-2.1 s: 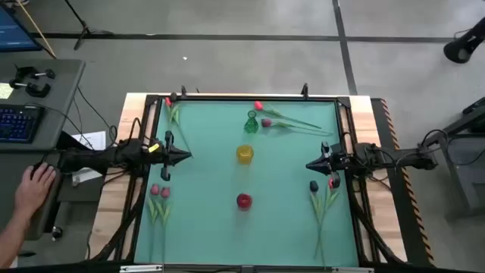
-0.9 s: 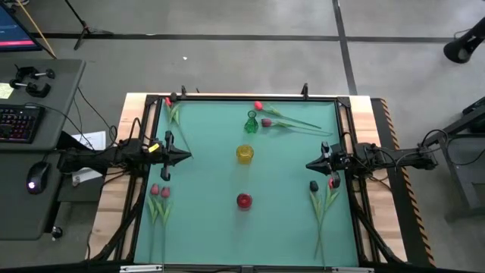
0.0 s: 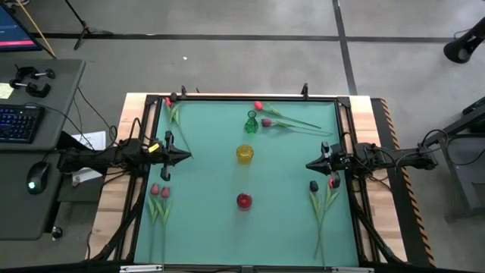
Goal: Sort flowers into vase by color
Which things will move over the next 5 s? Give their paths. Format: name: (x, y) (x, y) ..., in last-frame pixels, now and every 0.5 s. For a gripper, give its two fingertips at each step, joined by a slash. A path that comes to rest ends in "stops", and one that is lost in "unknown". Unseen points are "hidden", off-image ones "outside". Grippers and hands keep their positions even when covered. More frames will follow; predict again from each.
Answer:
black tulip: (318, 216) (318, 216) (318, 216) (318, 216) (318, 216) (318, 216) (318, 216) (318, 217) (304, 200) (274, 110) (261, 83)
robot's right gripper: (306, 167)/(306, 167) (306, 167)/(306, 167) (306, 167)/(306, 167) (323, 131)/(323, 131) (310, 198)/(310, 198) (317, 209)/(323, 204) (313, 209)/(323, 208) (313, 207)/(322, 206) (299, 190)/(300, 190) (265, 107)/(265, 107) (258, 80)/(258, 80)

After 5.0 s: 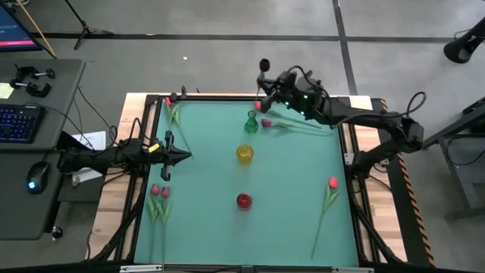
black tulip: (261, 83) (254, 95) (258, 108) stops
robot's left gripper: (191, 155)/(191, 155) (191, 155)/(191, 155) (191, 155)/(191, 155) (191, 155)/(191, 155) (191, 155)/(191, 155) (191, 155)/(191, 155) (181, 145)/(181, 145) (190, 122)/(192, 124) (177, 130)/(186, 127) (184, 124)/(193, 121) (176, 115)/(183, 110)
robot's right gripper: (258, 80)/(258, 80) (252, 91)/(252, 91) (253, 102)/(260, 93) (273, 103)/(283, 91) (295, 114)/(300, 102) (278, 178)/(279, 163) (267, 196)/(276, 185) (279, 165)/(290, 153) (287, 137)/(296, 125) (283, 136)/(291, 125) (288, 135)/(294, 123)

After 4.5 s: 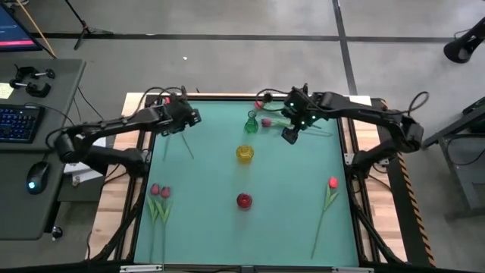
black tulip: (170, 122) (170, 122) (170, 122) (170, 122) (170, 122) (177, 117) (199, 97) (221, 77) (237, 74) (242, 76) (244, 79)
robot's left gripper: (184, 124)/(193, 121) (176, 115)/(183, 110) (169, 125)/(178, 123) (166, 122)/(176, 123) (164, 122)/(173, 123) (171, 122)/(172, 122) (174, 101)/(174, 101) (224, 82)/(224, 82) (243, 78)/(243, 78) (247, 83)/(247, 83) (251, 90)/(251, 90)
robot's right gripper: (283, 136)/(291, 125) (288, 135)/(294, 123) (286, 124)/(294, 113) (285, 124)/(293, 113) (285, 123)/(294, 113) (286, 124)/(294, 114) (283, 124)/(290, 111) (295, 110)/(300, 95) (291, 118)/(294, 106) (291, 123)/(293, 111) (291, 122)/(292, 109)

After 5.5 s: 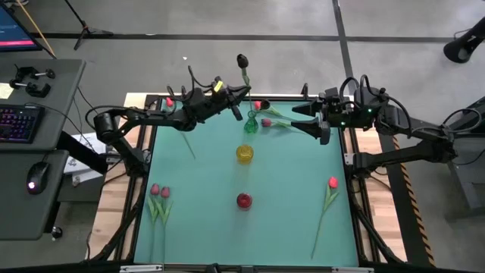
black tulip: (246, 82) (249, 85) (249, 98) (246, 108) stops
robot's left gripper: (250, 86)/(250, 86) (251, 90)/(251, 90) (251, 91)/(253, 96) (240, 91)/(246, 100) (232, 85)/(238, 94) (217, 97)/(220, 108) (216, 102)/(219, 112) (216, 101)/(219, 111) (216, 101)/(218, 111) (215, 100)/(219, 110) (216, 115)/(219, 123)
robot's right gripper: (291, 123)/(292, 110) (291, 123)/(292, 110) (292, 120)/(292, 107) (292, 120)/(292, 107) (292, 120)/(292, 107) (295, 114)/(293, 100) (284, 127)/(285, 115) (284, 150)/(283, 138) stops

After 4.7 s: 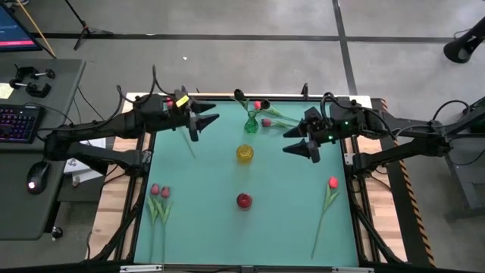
red tulip: (179, 124) (179, 124) (179, 124) (179, 124) (180, 118) (185, 102) (208, 98) (234, 125) (249, 151) (245, 162) (242, 167)
robot's left gripper: (216, 106)/(219, 115) (212, 121)/(216, 128) (181, 120)/(192, 121) (175, 119)/(184, 116) (178, 121)/(183, 119) (185, 98)/(185, 97) (204, 87)/(204, 87) (249, 126)/(249, 126) (252, 161)/(252, 161) (246, 162)/(246, 162) (245, 166)/(245, 166)
robot's right gripper: (283, 150)/(283, 137) (283, 146)/(285, 134) (285, 138)/(292, 128) (285, 137)/(293, 128) (285, 137)/(293, 128) (286, 138)/(294, 129) stops

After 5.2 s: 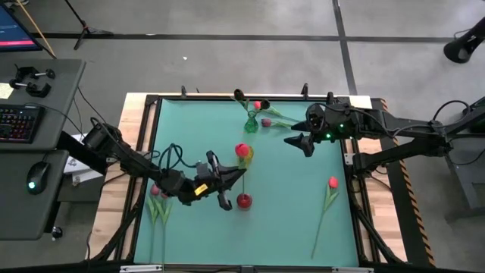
red tulip: (242, 168) (244, 171) (245, 174) (246, 177) (243, 178) stops
red tulip: (325, 212) (325, 212) (325, 212) (325, 212) (325, 212) (325, 212) (325, 212) (324, 210) (314, 200) (281, 186) (254, 175)
robot's left gripper: (246, 168)/(246, 168) (247, 167)/(247, 167) (249, 172)/(249, 172) (248, 177)/(250, 181) (236, 180)/(239, 192) (209, 158)/(211, 170) (208, 157)/(210, 169) (208, 156)/(210, 168) (207, 156)/(209, 168) (202, 144)/(205, 156) (201, 142)/(205, 154)
robot's right gripper: (285, 140)/(291, 129) (284, 139)/(290, 128) (284, 139)/(290, 128) (284, 139)/(290, 128) (288, 145)/(292, 134) (314, 196)/(326, 190) (323, 198)/(339, 199) (321, 202)/(334, 203) (310, 187)/(311, 187) (269, 168)/(269, 168) (249, 176)/(249, 176)

